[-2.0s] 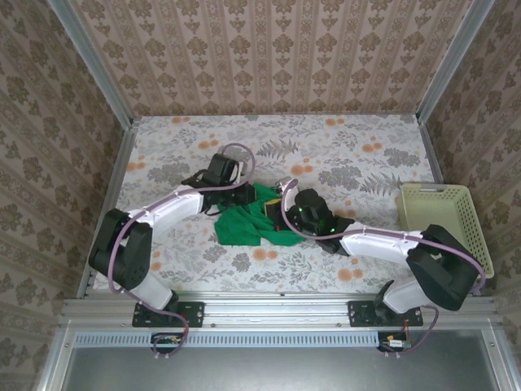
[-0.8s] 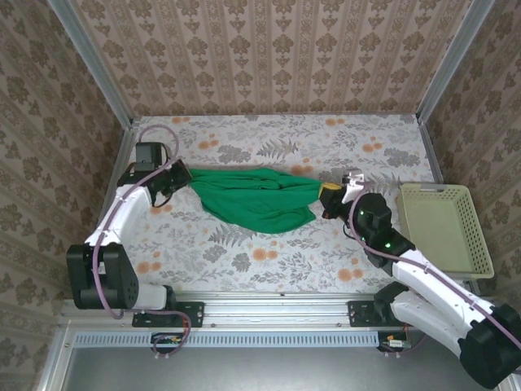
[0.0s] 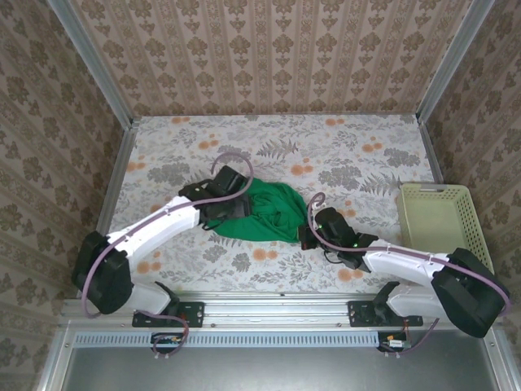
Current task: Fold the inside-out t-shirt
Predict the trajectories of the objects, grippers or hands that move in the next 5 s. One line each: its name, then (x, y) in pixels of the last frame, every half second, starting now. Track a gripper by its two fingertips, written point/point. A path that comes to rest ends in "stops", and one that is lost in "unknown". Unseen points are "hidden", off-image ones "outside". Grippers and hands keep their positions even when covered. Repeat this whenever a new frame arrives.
green t-shirt: (254, 210) (254, 210) (255, 204) (256, 198) (256, 200) (255, 204) (256, 207) (264, 205) (266, 213) stops
robot's left gripper: (225, 209)/(244, 207) (253, 206)/(273, 208) (260, 203)/(260, 203) (232, 159)/(232, 159) (229, 183)/(229, 183) (222, 174)/(223, 174) (212, 166)/(212, 166) (209, 154)/(209, 154) (204, 201)/(215, 197) (229, 178)/(252, 180) (249, 185)/(253, 186)
robot's right gripper: (299, 229)/(300, 229) (299, 227)/(299, 227) (302, 221)/(303, 221) (322, 185)/(322, 185) (295, 197)/(317, 193) (255, 237)/(274, 225) (268, 208)/(269, 208) (292, 152)/(293, 152) (274, 179)/(287, 176) (286, 196)/(304, 194) (283, 213)/(295, 214)

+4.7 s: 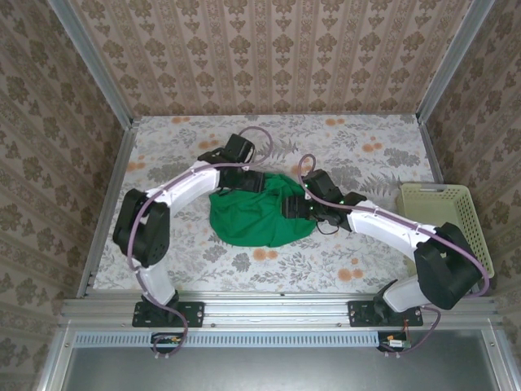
robot's left gripper: (239, 181)/(259, 184) (239, 188)/(240, 188) (243, 197)/(243, 197) (241, 193)/(242, 193) (238, 194)/(238, 194) (227, 189)/(228, 189) (231, 208)/(231, 208) (231, 205)/(232, 205) (236, 206)/(236, 206) (226, 205)/(227, 204) (245, 206)/(257, 207)
robot's right gripper: (285, 208)/(306, 208) (297, 203)/(298, 203) (291, 185)/(307, 182) (263, 202)/(278, 199) (269, 196)/(269, 196) (270, 210)/(271, 210) (276, 208)/(286, 205) (275, 211)/(287, 207) (279, 210)/(283, 209) (276, 199)/(277, 199) (279, 213)/(279, 213)

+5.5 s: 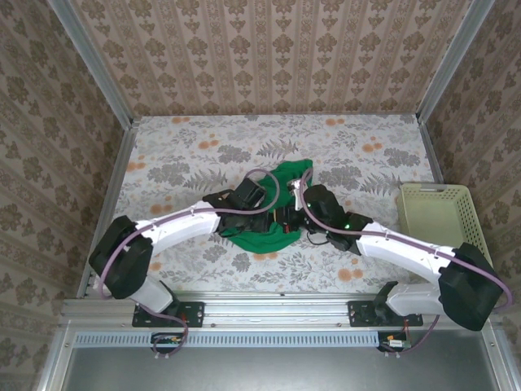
robot's left gripper: (254, 222)/(266, 223) (258, 225)/(259, 225) (263, 218)/(263, 218) (264, 219)/(265, 219) (265, 219)/(265, 219) (250, 218)/(258, 219) (256, 217)/(267, 224) (258, 210)/(271, 218) (267, 205)/(268, 206) (270, 201)/(271, 201) (274, 198)/(275, 198)
robot's right gripper: (274, 212)/(275, 212) (293, 224)/(293, 224) (287, 226)/(299, 223) (271, 222)/(283, 217) (278, 221)/(282, 220) (292, 221)/(293, 221) (283, 216)/(283, 216) (282, 216)/(283, 216) (294, 212)/(295, 212) (293, 206)/(305, 205) (279, 213)/(290, 208)

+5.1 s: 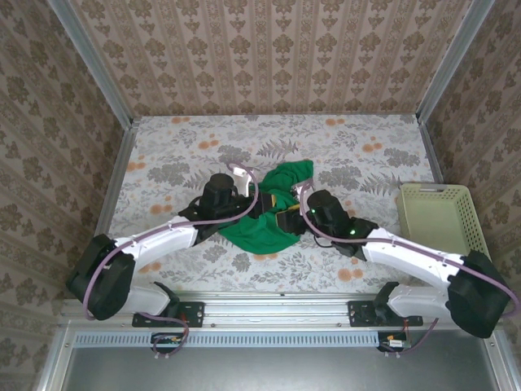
robot's left gripper: (274, 198)/(275, 198) (276, 202)/(276, 202) (261, 202)/(270, 205) (273, 213)/(282, 218) (266, 212)/(279, 219) (250, 213)/(264, 217) (249, 215)/(263, 219) (247, 214)/(262, 218) (248, 214)/(263, 218) (247, 215)/(262, 219) (238, 205)/(256, 207)
robot's right gripper: (278, 214)/(289, 209) (278, 208)/(280, 208) (300, 207)/(300, 207) (305, 212)/(310, 211) (299, 233)/(313, 228) (305, 225)/(311, 224) (305, 204)/(317, 201) (312, 222)/(322, 222) (301, 221)/(308, 222) (305, 213)/(306, 213) (325, 218)/(325, 218)

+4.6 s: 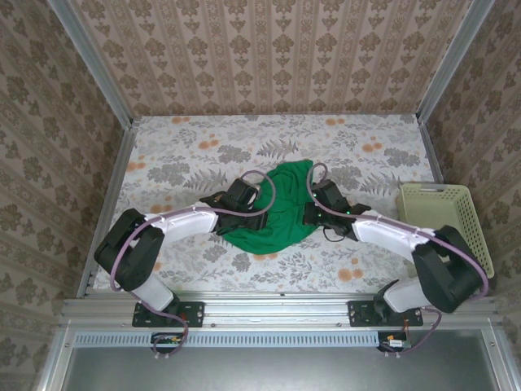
green t-shirt: (272, 211) (273, 213) (274, 213) (273, 211) (239, 161) (224, 167) (249, 213) (253, 221) stops
robot's left gripper: (247, 215)/(262, 219) (234, 202)/(252, 203) (243, 215)/(262, 219) (251, 222)/(252, 223) (187, 116)/(188, 116) (170, 103)/(170, 103) (273, 161)/(284, 165) (217, 199)/(238, 198) (218, 220)/(230, 218) (220, 209)/(220, 209) (213, 196)/(215, 195)
robot's right gripper: (307, 211)/(308, 211) (330, 222)/(331, 223) (334, 225)/(334, 225) (330, 211)/(331, 211) (308, 121)/(309, 121) (298, 104)/(299, 103) (348, 171)/(351, 171) (309, 187)/(330, 186) (251, 209)/(271, 204) (276, 212)/(276, 212) (306, 230)/(314, 230)

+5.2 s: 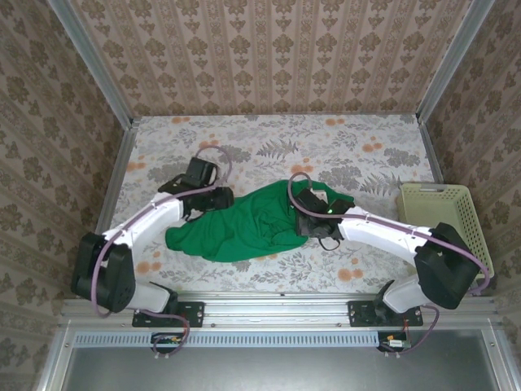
robot's left gripper: (216, 201)/(229, 199) (249, 221)/(265, 222) (253, 233)/(253, 233) (254, 229)/(255, 229) (253, 227)/(257, 227) (249, 223)/(249, 223) (240, 209)/(240, 208) (244, 221)/(259, 224) (252, 224)/(256, 224) (252, 225)/(252, 225) (245, 225)/(246, 225)
robot's right gripper: (303, 225)/(321, 225) (281, 220)/(297, 219) (296, 232)/(307, 232) (274, 230)/(286, 229) (277, 228)/(278, 228) (287, 224)/(287, 224) (298, 225)/(299, 225) (279, 223)/(292, 221) (272, 222)/(282, 220) (266, 220)/(280, 219) (279, 220)/(279, 220)

